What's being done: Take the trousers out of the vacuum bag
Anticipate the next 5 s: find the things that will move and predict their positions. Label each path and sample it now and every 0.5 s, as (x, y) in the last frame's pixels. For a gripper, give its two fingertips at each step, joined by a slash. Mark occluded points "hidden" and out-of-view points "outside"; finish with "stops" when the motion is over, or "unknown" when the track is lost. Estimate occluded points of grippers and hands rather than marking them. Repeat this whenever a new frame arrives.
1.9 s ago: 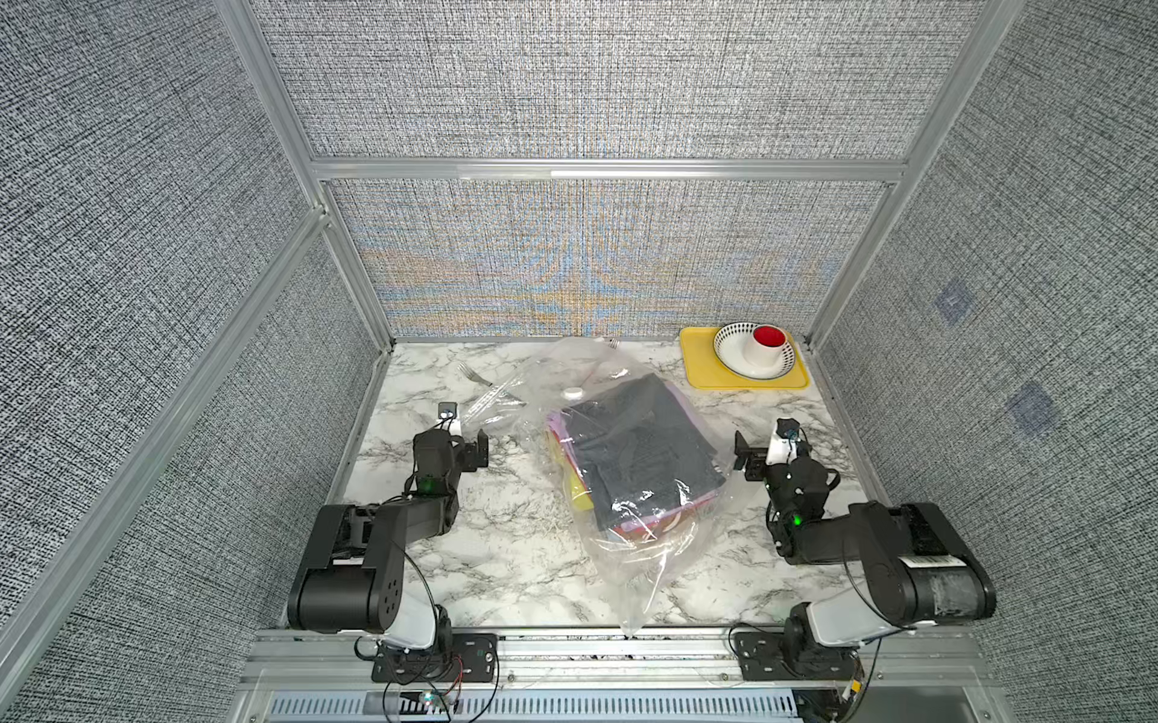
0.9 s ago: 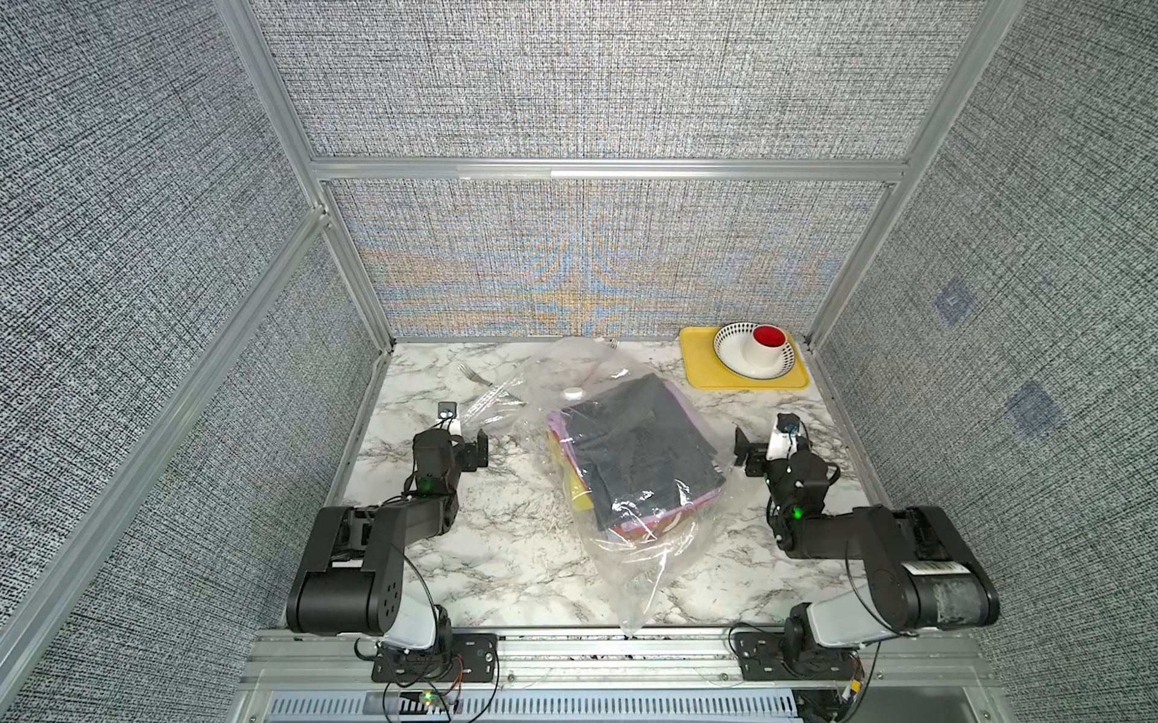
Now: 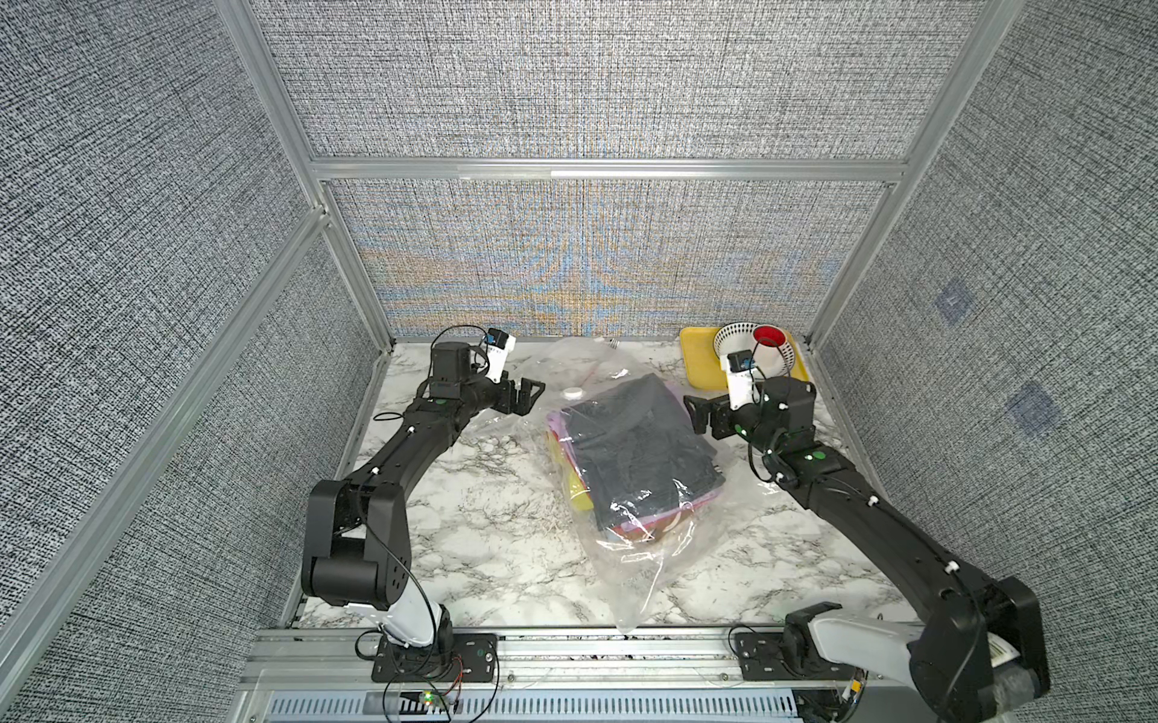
clear plastic vacuum bag: (615, 461) (615, 461) (617, 461) (612, 458) (590, 446) (566, 432) (562, 438) (559, 444) (555, 448) (555, 448) (524, 454)
dark grey folded trousers: (639, 450) (639, 450) (639, 452) (616, 456) (573, 455) (528, 452) (533, 451) (537, 451) (541, 450) (541, 450) (511, 445)
lilac folded trousers: (637, 459) (637, 459) (637, 461) (617, 465) (578, 465) (537, 463) (543, 461) (548, 460) (552, 459) (552, 459) (517, 462)
red folded garment: (637, 470) (637, 470) (637, 470) (618, 474) (584, 473) (550, 470) (553, 470) (557, 470) (559, 470) (556, 470) (523, 475)
yellow folded garment: (624, 474) (624, 474) (624, 474) (612, 478) (584, 478) (554, 477) (556, 478) (559, 480) (560, 481) (558, 482) (526, 489)
robot's left gripper: (508, 375)/(543, 387) (540, 393)/(567, 407) (546, 406)/(563, 414) (554, 405)/(555, 405) (550, 380)/(551, 380) (549, 369)/(550, 369) (502, 352)/(534, 358) (473, 431)/(519, 427) (473, 488)/(518, 479) (492, 486)/(499, 484) (465, 440)/(467, 440)
robot's right gripper: (686, 397)/(728, 385) (672, 442)/(710, 428) (671, 444)/(698, 436) (668, 444)/(670, 443) (589, 481)/(591, 479) (538, 472)/(545, 468) (589, 443)/(617, 426) (632, 412)/(667, 403) (617, 415)/(644, 409) (609, 436)/(618, 433) (571, 470)/(572, 469)

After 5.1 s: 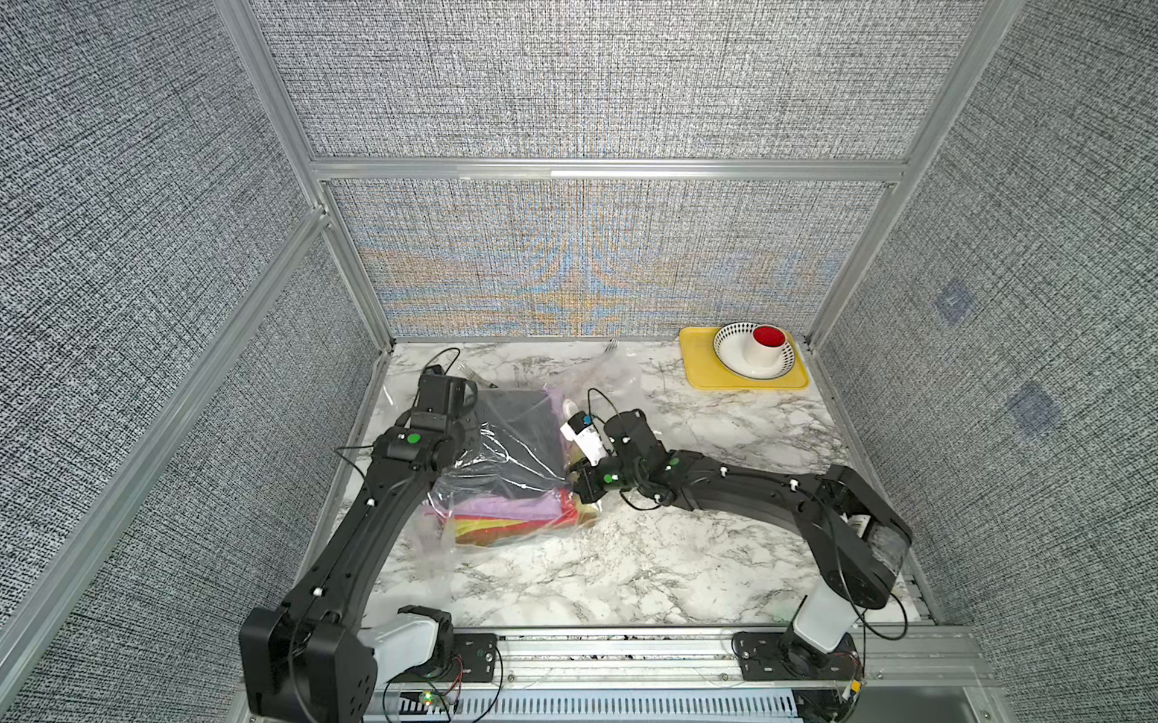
dark grey folded trousers: (501, 443) (480, 420) (469, 407) stops
lilac folded trousers: (505, 463) (479, 446) (468, 434) stops
red folded garment: (512, 477) (483, 464) (472, 454) (482, 454) stops
yellow folded garment: (516, 492) (489, 478) (480, 467) (495, 465) stops
robot's left gripper: (459, 428)/(461, 428) (446, 383)/(448, 382) (435, 362)/(437, 361) (431, 354)/(447, 351) (497, 353)/(539, 362) (580, 404)/(621, 426) (629, 437)/(669, 461) (621, 438)/(663, 459) (613, 440)/(654, 457) (619, 449)/(632, 454) (618, 435)/(619, 435)
robot's right gripper: (557, 481)/(557, 481) (520, 475)/(520, 475) (490, 450)/(492, 449) (566, 442)/(590, 426) (657, 421)/(691, 415) (708, 419)/(746, 425) (734, 430)/(773, 442) (741, 434)/(779, 447) (740, 437)/(778, 450) stops

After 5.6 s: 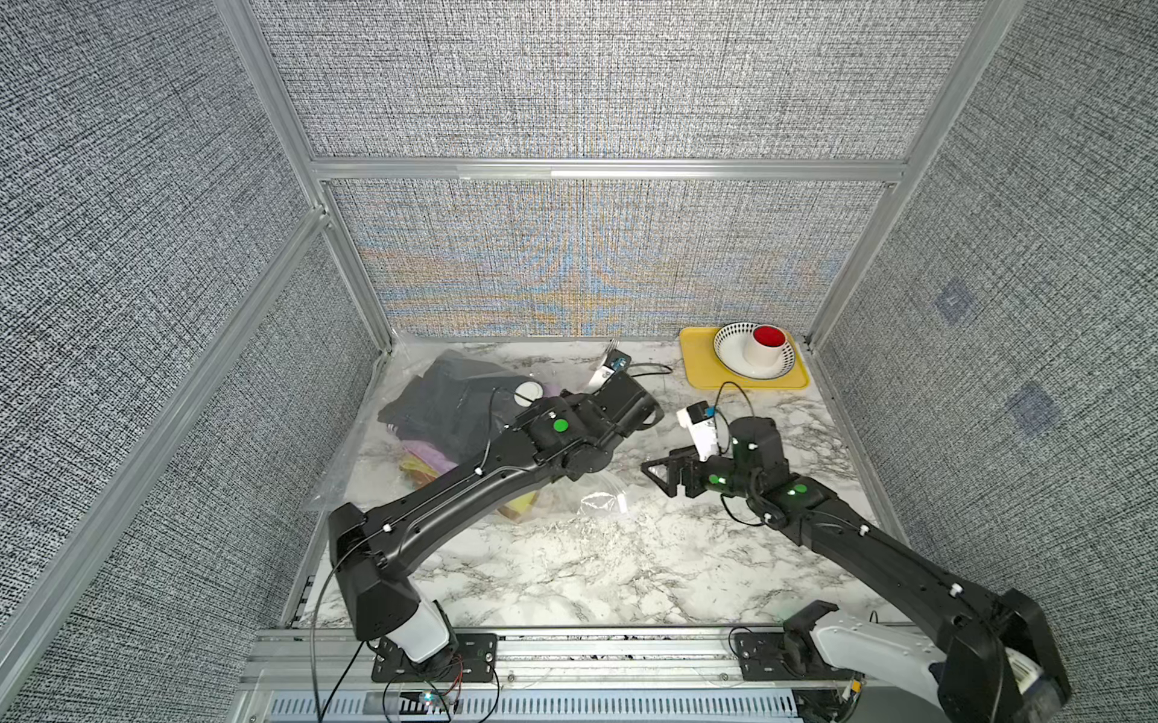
robot's left gripper: (582, 406)/(582, 406) (556, 401)/(558, 402) (580, 410)/(581, 411) (589, 414)/(590, 415) (596, 416)/(597, 416) (605, 397)/(606, 398) stops
robot's right gripper: (643, 466)/(670, 455) (588, 479)/(614, 462) (580, 483)/(608, 463) (574, 483)/(595, 469) (544, 467)/(552, 462) (521, 446)/(526, 444) (510, 427)/(520, 427) (511, 430)/(523, 432) (516, 434)/(529, 438) (515, 422)/(516, 422) (516, 423)/(516, 423)

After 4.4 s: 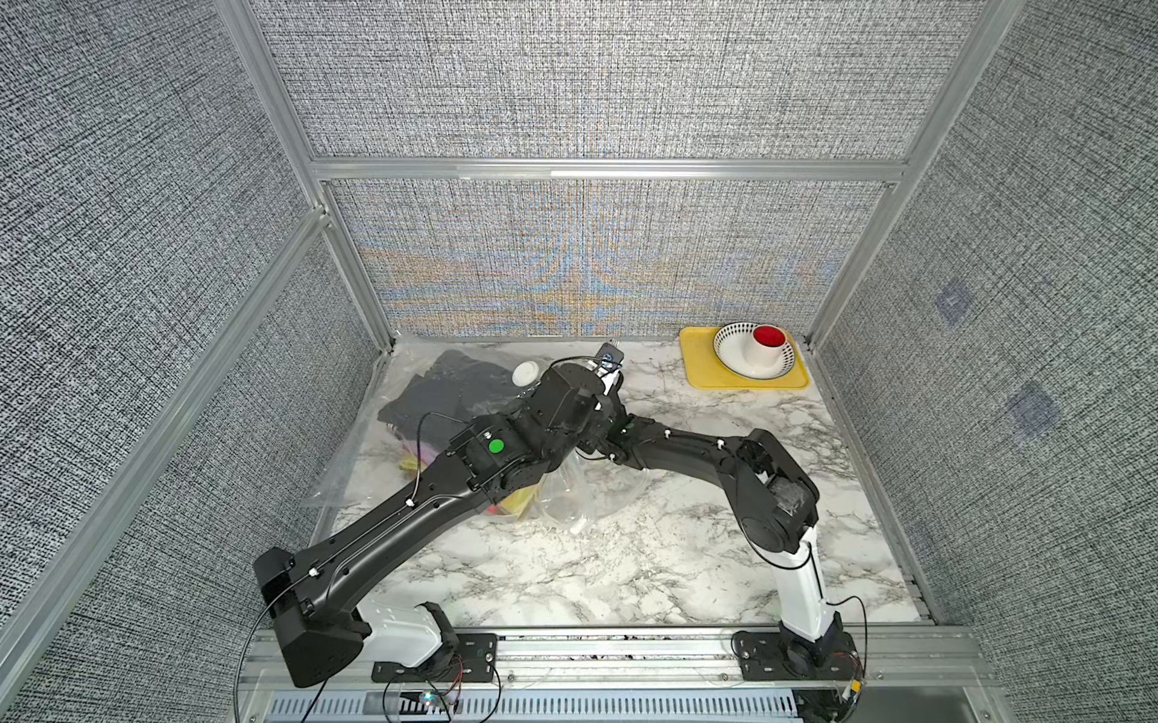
dark grey folded trousers: (463, 408) (465, 408) (480, 414) (508, 425) (518, 432) (518, 432) (518, 432) (518, 432) (523, 432) (550, 439) (596, 448)
robot's left gripper: (595, 395)/(596, 396) (598, 398)/(599, 399) (601, 395)/(602, 395) (593, 383)/(594, 384) (589, 384)/(590, 385) (591, 385)/(592, 386) (592, 385)/(593, 386) (593, 386)/(594, 386) (591, 385)/(592, 385) (574, 385)/(575, 385) (569, 405)/(570, 406)
robot's right gripper: (512, 421)/(518, 423) (516, 423)/(516, 423) (534, 429)/(535, 429) (556, 435)/(557, 435) (575, 457)/(576, 457) (559, 455)/(574, 458) (544, 449)/(559, 454) (538, 442)/(547, 446) (548, 441)/(551, 442) (573, 449)/(577, 448) (607, 442)/(611, 441)

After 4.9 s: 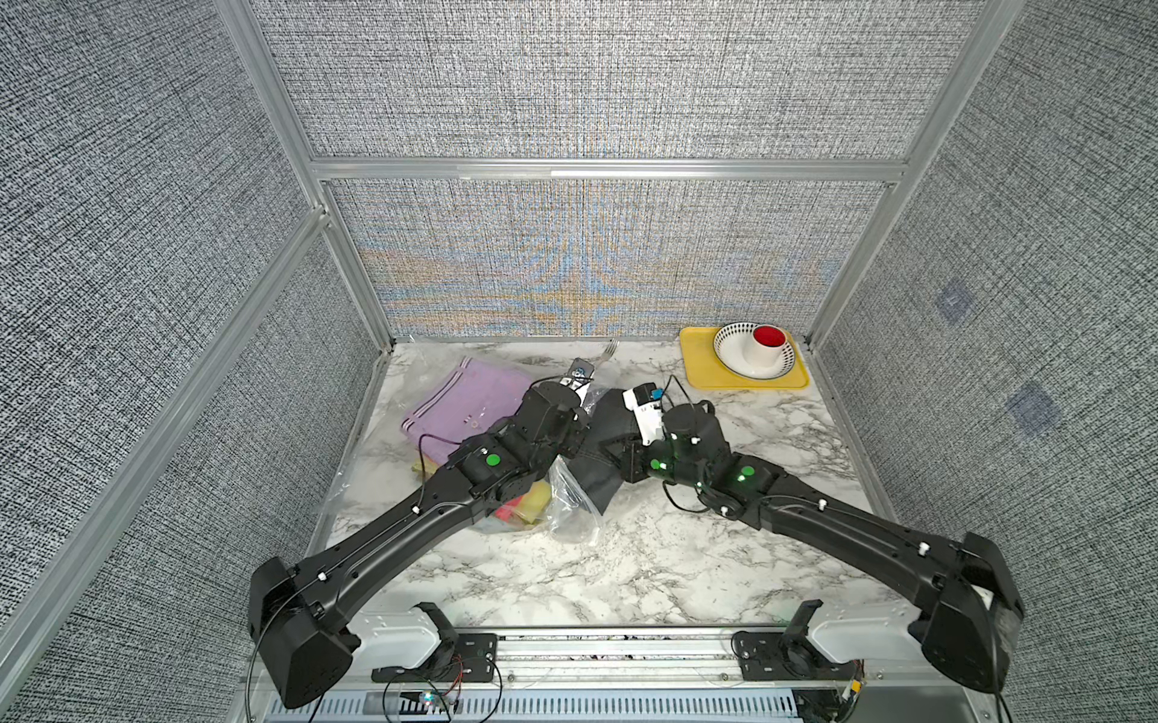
dark grey folded trousers: (584, 446) (640, 455) (686, 457) (713, 447) (715, 429) (718, 418) (699, 411) (683, 426) (679, 440) (684, 449) (687, 454)
lilac folded trousers: (478, 419) (478, 419) (478, 419) (484, 422) (488, 429) (491, 433) (489, 443) stops
robot's left gripper: (569, 403)/(570, 404) (570, 406)/(571, 407) (564, 399)/(565, 400) (523, 392)/(524, 393) (485, 392)/(486, 392) (461, 390)/(462, 390) (448, 381)/(449, 381) (466, 384)/(467, 385) (490, 390)/(492, 390) (498, 388)/(499, 388) (503, 384)/(504, 385)
robot's right gripper: (600, 444)/(604, 443) (651, 451)/(655, 449) (691, 442)/(695, 441) (722, 425)/(727, 425) (725, 410)/(729, 411) (728, 397)/(732, 398) (708, 390)/(712, 390) (688, 396)/(691, 396) (693, 444)/(697, 445) (702, 463)/(718, 471) (714, 456)/(739, 464)

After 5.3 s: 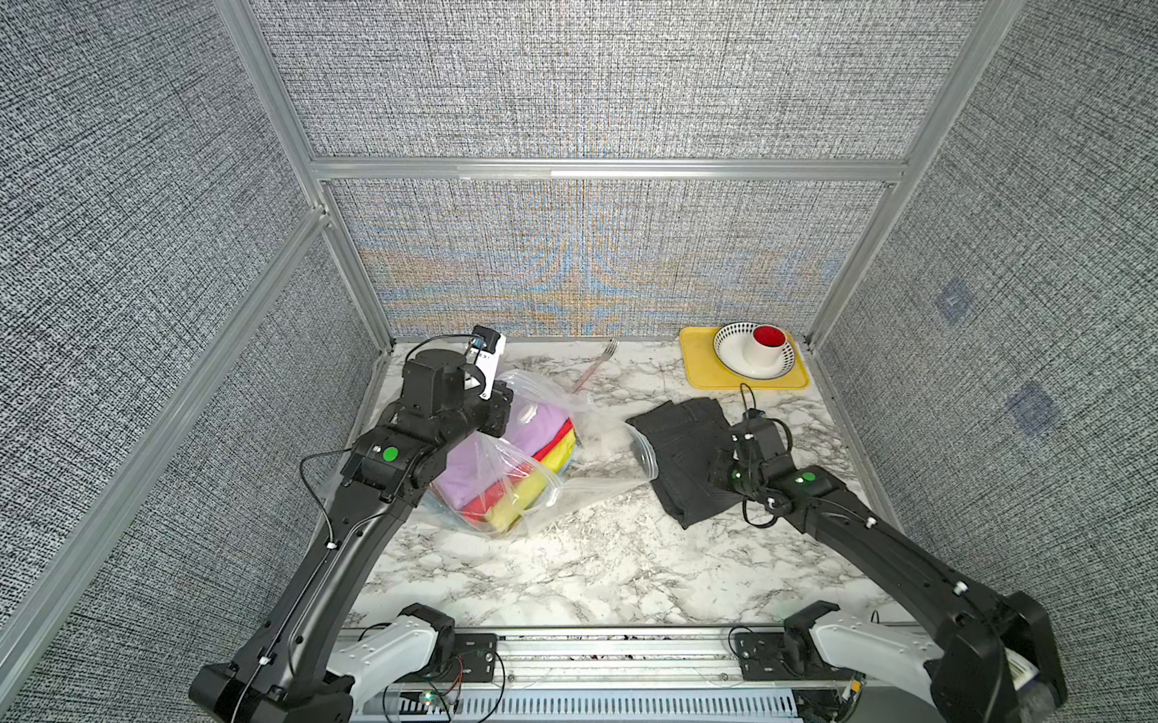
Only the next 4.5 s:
robot's left gripper: (503, 384)/(504, 384) (505, 382)/(506, 382) (510, 386)/(511, 386) (532, 390)/(533, 391) (547, 379)/(548, 379) (545, 375)/(546, 376) (541, 376)/(542, 376) (542, 378)/(543, 379) (540, 378)/(541, 378) (530, 374)/(531, 375)
robot's right gripper: (708, 463)/(732, 469) (685, 496)/(707, 500) (660, 484)/(680, 488) (638, 444)/(660, 443) (559, 467)/(578, 460) (530, 459)/(547, 455) (524, 450)/(541, 449) (519, 446)/(533, 446) (530, 441)/(531, 441) (550, 433)/(551, 433)

